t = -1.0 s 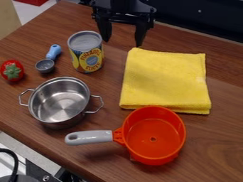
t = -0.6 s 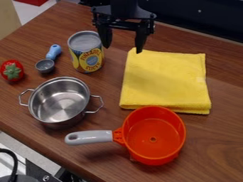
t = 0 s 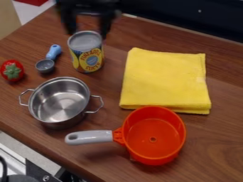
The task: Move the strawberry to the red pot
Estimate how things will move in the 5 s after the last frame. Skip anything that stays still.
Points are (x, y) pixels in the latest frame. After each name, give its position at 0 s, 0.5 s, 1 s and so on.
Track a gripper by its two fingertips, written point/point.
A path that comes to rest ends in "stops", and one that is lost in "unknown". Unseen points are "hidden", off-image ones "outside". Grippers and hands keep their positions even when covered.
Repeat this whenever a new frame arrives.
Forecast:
red toy strawberry: (12, 71) (12, 71) (12, 71) (12, 71) (10, 71) (7, 70) (7, 69) (21, 48) (40, 37) (84, 57) (121, 78)
black robot gripper: (71, 35)/(104, 38) (16, 37)/(45, 39) (5, 44)/(26, 47) (0, 53)/(17, 57) (0, 61)/(18, 65) (0, 68)/(19, 71) (0, 71)/(22, 74) (9, 55)/(36, 54) (27, 46)/(56, 44) (70, 64)/(100, 66) (106, 83)/(137, 90)

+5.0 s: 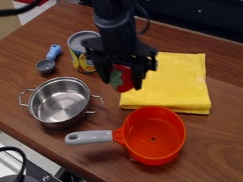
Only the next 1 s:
red toy strawberry: (121, 78) (138, 102) (145, 115)
black robot gripper: (106, 83)/(137, 90) (122, 105)/(153, 116) (130, 116)/(161, 130)

